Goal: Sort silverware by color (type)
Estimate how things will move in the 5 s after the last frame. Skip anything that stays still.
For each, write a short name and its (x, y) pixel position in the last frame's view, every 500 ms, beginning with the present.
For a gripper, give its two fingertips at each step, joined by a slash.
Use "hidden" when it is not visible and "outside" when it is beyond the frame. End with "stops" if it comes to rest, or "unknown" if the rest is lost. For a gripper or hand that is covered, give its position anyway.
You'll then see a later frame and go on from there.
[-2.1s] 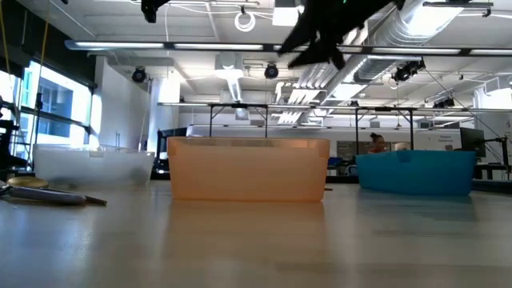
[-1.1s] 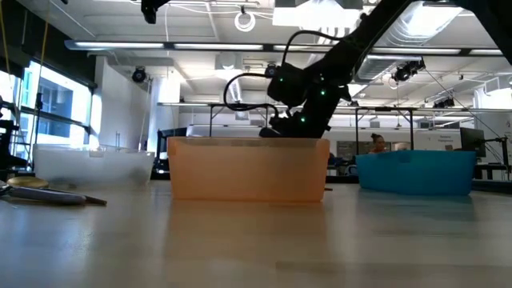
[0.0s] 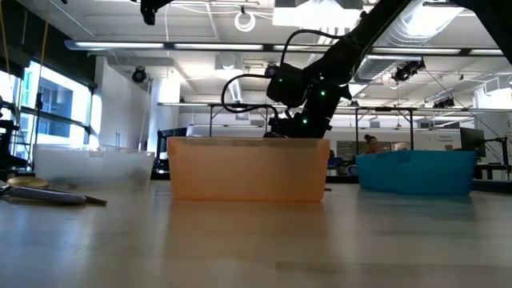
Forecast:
dark metal fork: (293, 189) hidden (277, 8) (278, 5) (284, 6) (312, 26) (339, 46) (367, 75) (390, 129) hidden hidden
robot's right gripper: (288, 189)/(288, 189) (303, 145)/(304, 145) (265, 11)/(265, 11) outside outside outside (328, 38)/(328, 38) (355, 70)/(355, 70) (393, 136)/(393, 136) (396, 160)/(396, 160) (393, 185)/(393, 185)

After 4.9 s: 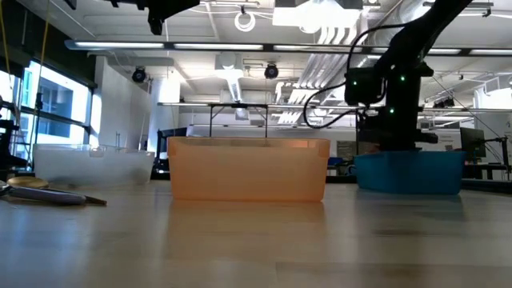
robot's right gripper: (393, 180)/(393, 180) (393, 189)/(395, 188) (390, 183)/(398, 182) (373, 136)/(383, 140) outside/(311, 11) outside outside stops

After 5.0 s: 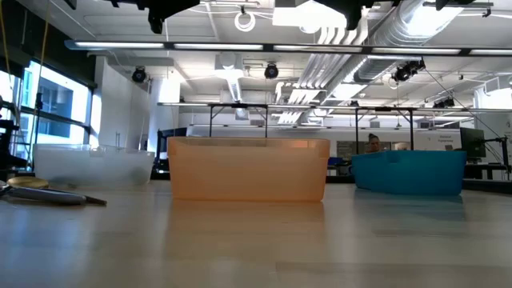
gold spoon: (53, 190) (53, 190) (53, 190) (53, 190) (53, 190) (55, 190) (63, 188) (70, 162) (125, 75) (173, 5) (192, 4)
robot's left gripper: outside (165, 21)/(157, 6) (98, 100)/(84, 88) (86, 146)/(65, 143) (70, 167)/(43, 168) (57, 178)/(38, 178) (50, 177)/(49, 177) (60, 150)/(60, 149) (42, 38)/(42, 38) outside outside
robot's right gripper: outside outside outside/(308, 0) outside/(308, 2) outside/(308, 4) outside/(308, 7) outside/(308, 7) outside/(308, 10) outside/(308, 11) outside/(308, 9) outside/(300, 4)

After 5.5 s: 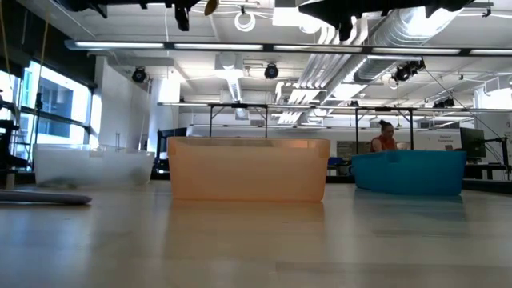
gold spoon: (212, 3) (212, 3) (212, 3) (216, 5) (223, 9) (228, 11) (228, 11) (247, 13) (270, 17) (308, 21) (325, 18)
robot's left gripper: outside outside outside outside outside outside outside outside (226, 4)/outside outside outside
robot's right gripper: outside/(297, 9) outside/(297, 9) outside/(297, 9) outside outside outside outside outside outside (309, 4)/(309, 4) outside

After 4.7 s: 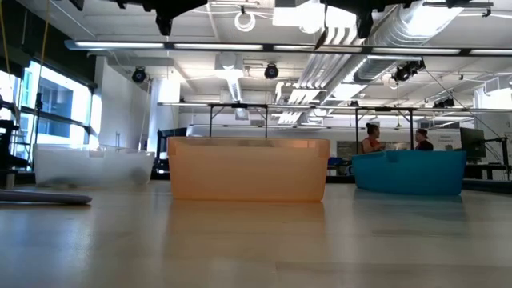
gold spoon: (325, 22) (325, 15) (325, 15) (325, 15) (325, 15) (325, 14) (327, 14) (329, 14) (347, 54) hidden hidden
robot's right gripper: outside outside outside outside outside outside outside outside (329, 45)/(329, 45) (372, 112)/(373, 112) (381, 140)/(381, 140)

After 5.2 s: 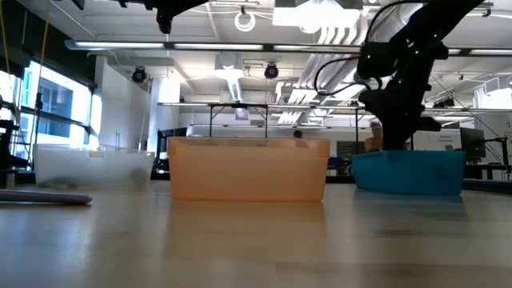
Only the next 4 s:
robot's right gripper: (386, 153)/(387, 153) (395, 178)/(395, 178) (393, 185)/(394, 186) (393, 186)/(395, 186) (392, 186)/(395, 186) (389, 184)/(397, 186) (388, 183)/(396, 185) (386, 171)/(394, 174) (381, 147)/(389, 151)

